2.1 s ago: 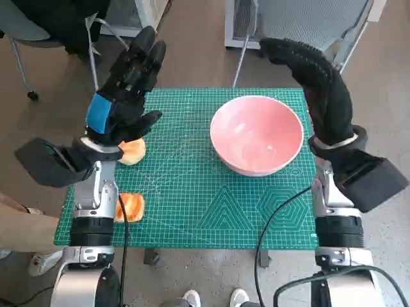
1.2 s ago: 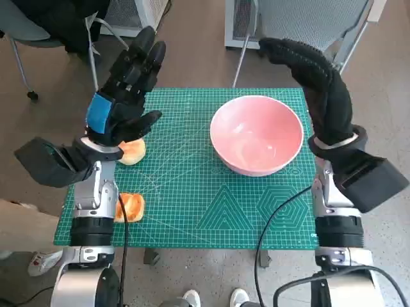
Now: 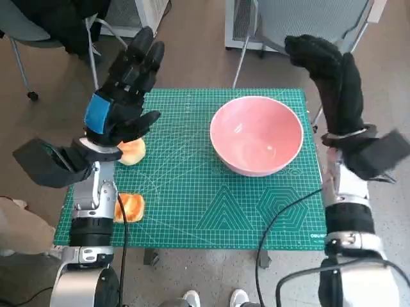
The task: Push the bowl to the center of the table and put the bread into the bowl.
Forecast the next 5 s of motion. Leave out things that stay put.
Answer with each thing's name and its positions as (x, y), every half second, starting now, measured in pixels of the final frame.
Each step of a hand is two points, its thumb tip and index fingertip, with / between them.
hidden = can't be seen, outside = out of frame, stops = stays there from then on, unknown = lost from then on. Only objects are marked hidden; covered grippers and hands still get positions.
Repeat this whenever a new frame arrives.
pink bowl: (256, 136) (256, 136) (256, 136) (256, 136) (256, 136) (255, 136) (250, 136) (239, 138) (229, 140) (223, 141) (219, 142)
left robot hand: (159, 114)/(160, 44) (157, 114)/(158, 43) (156, 113)/(156, 43) (154, 113)/(154, 43) (154, 114)/(153, 44) (154, 114)/(152, 44) (153, 114)/(152, 44) (152, 115)/(150, 45) stops
right robot hand: (348, 54)/(287, 40) (347, 63)/(295, 57) (346, 71)/(303, 75) (344, 80)/(309, 91) (343, 91)/(309, 102) (339, 101)/(306, 112) (324, 103)/(293, 114) (310, 104)/(280, 114) (298, 104)/(270, 114) (290, 103)/(263, 114) (285, 102)/(258, 114)

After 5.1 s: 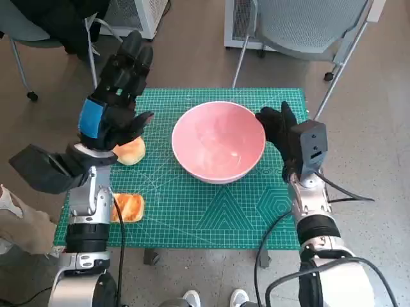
left robot hand: (152, 114)/(149, 47) (152, 114)/(149, 48) (152, 115)/(149, 48) (152, 116)/(149, 50) (154, 117)/(152, 51) (155, 117)/(155, 51) (143, 137)/(142, 64) (122, 170)/(119, 86) (108, 210)/(113, 121) (116, 226)/(130, 148) (121, 223)/(140, 156)
right robot hand: (284, 102)/(258, 114) (279, 102)/(252, 114) (283, 94)/(255, 106) (292, 75)/(251, 74) (291, 63)/(235, 47) (288, 69)/(230, 52) (291, 73)/(230, 53) (298, 76)/(233, 50) (297, 81)/(232, 53) (300, 85)/(233, 58) (305, 86)/(236, 59)

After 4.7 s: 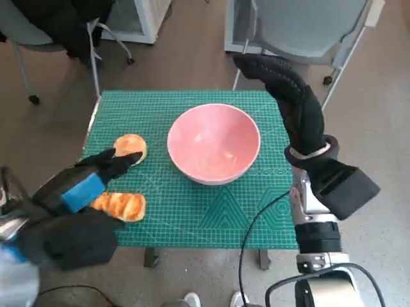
long ridged bread: (117, 207) (117, 207) (117, 207) (117, 207) (117, 207) (117, 207) (117, 205) (117, 204) (118, 206) (118, 206) (122, 182)
left robot hand: (123, 225)/(141, 155) (120, 222)/(139, 158) (118, 221)/(137, 161) (118, 223)/(134, 166) (117, 226)/(132, 177) (120, 228)/(133, 182) (122, 224)/(134, 186) (123, 221)/(135, 190) (124, 222)/(136, 192) (124, 221)/(138, 193) (126, 200)/(141, 167)
right robot hand: (303, 86)/(235, 59) (306, 86)/(237, 58) (308, 86)/(238, 59) (310, 86)/(239, 58) (315, 86)/(242, 59) (317, 87)/(244, 60) (319, 88)/(245, 61) (320, 89)/(246, 62) (322, 89)/(247, 62) (324, 89)/(248, 62) (325, 89)/(250, 64)

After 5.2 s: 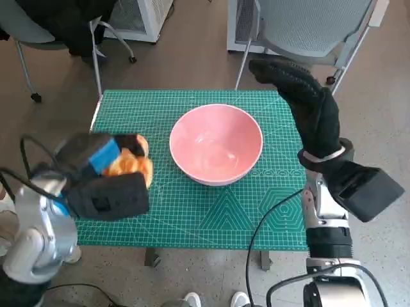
long ridged bread: (123, 171) (146, 131) (179, 119) (210, 116) (220, 118) (217, 120) (213, 148) stops
left robot hand: (127, 190)/(143, 154) (145, 155)/(167, 113) (180, 140)/(199, 102) (208, 134)/(226, 101) (218, 133)/(235, 101) (215, 133)/(234, 101) (211, 139)/(237, 93) (208, 128)/(238, 76) (175, 122)/(213, 59) (124, 139)/(154, 58) (113, 151)/(137, 79)
right robot hand: (326, 89)/(250, 65) (327, 90)/(252, 65) (336, 87)/(259, 60) (343, 91)/(265, 62) (351, 92)/(274, 63) (354, 92)/(277, 62) (354, 91)/(277, 62) (350, 93)/(274, 63) (350, 92)/(272, 63) (344, 93)/(267, 65) (340, 92)/(263, 65)

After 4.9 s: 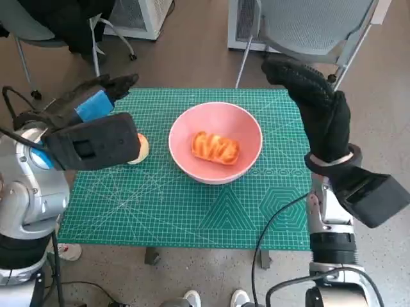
left robot hand: (112, 151)/(137, 77) (119, 151)/(136, 92) (135, 155)/(137, 103) (135, 156)/(137, 112) (135, 160)/(138, 118) (135, 163)/(138, 121) (135, 166)/(138, 125) (133, 164)/(139, 128) (131, 158)/(140, 130) (130, 159)/(138, 130) (130, 161)/(136, 130)
right robot hand: (340, 92)/(263, 65) (340, 92)/(263, 65) (341, 92)/(264, 66) (343, 91)/(266, 65) (346, 90)/(269, 64) (349, 91)/(271, 64) (353, 91)/(274, 64) stops

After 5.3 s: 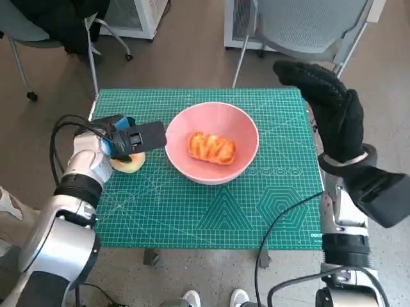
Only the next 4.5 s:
round bread bun: (127, 157) (124, 148) (121, 130) (122, 120) hidden hidden (163, 144) stops
left robot hand: (130, 161)/(135, 130) (125, 152)/(131, 121) (123, 131)/(129, 101) (133, 112)/(143, 85) (160, 99)/(174, 80) (186, 87)/(205, 75) (160, 99)/(190, 73) (140, 127)/(163, 69) (133, 135)/(156, 75) (142, 148)/(154, 93)
right robot hand: (352, 91)/(275, 66) (348, 89)/(271, 65) (346, 87)/(268, 63) (345, 86)/(267, 62) (346, 84)/(268, 60) (347, 82)/(268, 58) (350, 84)/(271, 59) (349, 83)/(270, 58) (345, 84)/(266, 59) (346, 84)/(268, 61)

